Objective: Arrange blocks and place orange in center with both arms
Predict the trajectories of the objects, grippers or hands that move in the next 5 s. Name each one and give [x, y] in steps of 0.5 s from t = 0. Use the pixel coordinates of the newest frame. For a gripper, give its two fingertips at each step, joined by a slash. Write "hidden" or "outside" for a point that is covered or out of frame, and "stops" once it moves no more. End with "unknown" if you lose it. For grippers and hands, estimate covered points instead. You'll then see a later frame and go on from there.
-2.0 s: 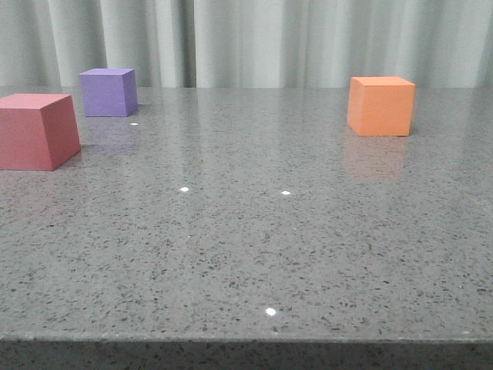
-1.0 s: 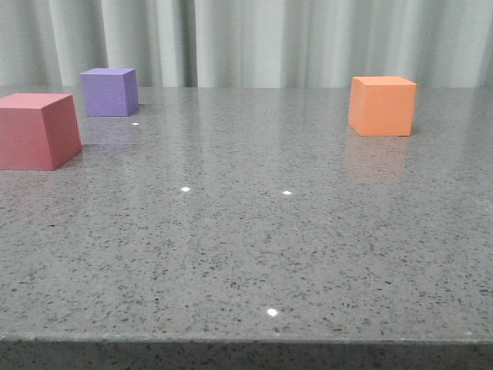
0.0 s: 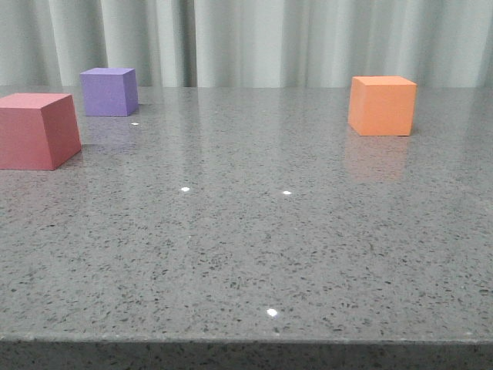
orange cube: [383, 106] [383, 106] [383, 106] [381, 102] [372, 86] [304, 72] [222, 89] [226, 96] [228, 106] stops
right gripper: outside outside [366, 41]/[436, 48] [350, 67]/[415, 70] [342, 71]/[406, 63] [274, 66]/[335, 57] [194, 83]/[247, 86] [199, 91]/[251, 95] [194, 90]/[256, 96] [213, 54]/[277, 58] outside

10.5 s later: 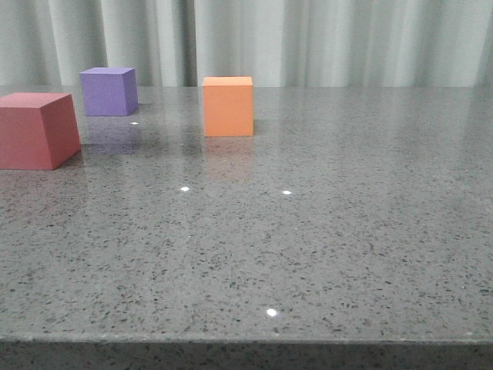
orange cube: [228, 106] [228, 106] [228, 106] [228, 106] [224, 91] [200, 59] [129, 41] [79, 51] [64, 67] [70, 83] [76, 100]
left gripper: outside [182, 40]/[258, 33] [192, 73]/[265, 72] [196, 101]/[261, 103] [197, 87]/[251, 93] [170, 48]/[227, 61] [96, 27]/[157, 42] [42, 38]/[107, 50] [27, 54]/[93, 62] [33, 68]/[101, 74] [39, 82]/[109, 85]

